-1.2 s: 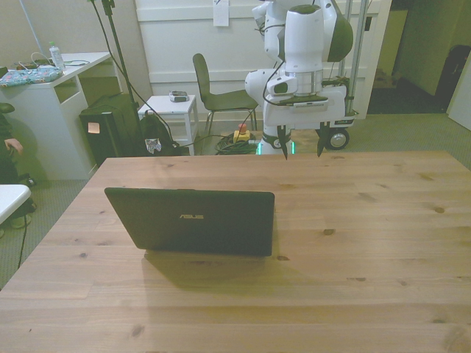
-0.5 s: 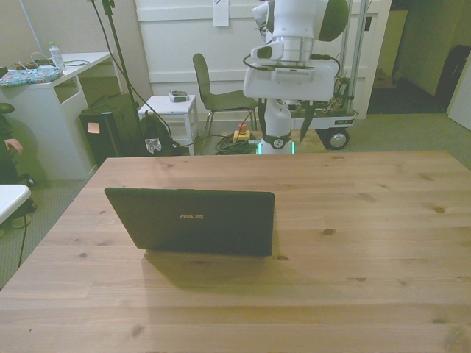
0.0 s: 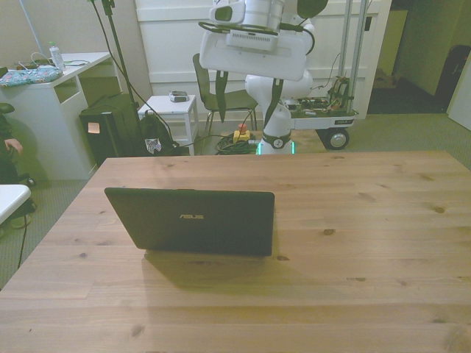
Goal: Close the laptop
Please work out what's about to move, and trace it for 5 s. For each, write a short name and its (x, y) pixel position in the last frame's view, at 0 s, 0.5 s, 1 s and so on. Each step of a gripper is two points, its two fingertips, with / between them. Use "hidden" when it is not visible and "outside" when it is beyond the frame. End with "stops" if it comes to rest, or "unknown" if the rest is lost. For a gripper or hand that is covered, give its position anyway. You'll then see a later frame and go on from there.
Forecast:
black ASUS laptop: (196, 221) (196, 221) (196, 221) (196, 221) (196, 221) (196, 221) (197, 219) (200, 213) (205, 205) (208, 212) (210, 220)
gripper: (226, 121)/(263, 126) (179, 114)/(221, 125) (141, 137)/(186, 153) (149, 183)/(196, 195) (152, 190)/(195, 200) (161, 202)/(183, 207) (174, 202)/(180, 204) (203, 183)/(203, 183) (217, 175)/(217, 175) (226, 186)/(226, 186) (231, 193)/(231, 193)

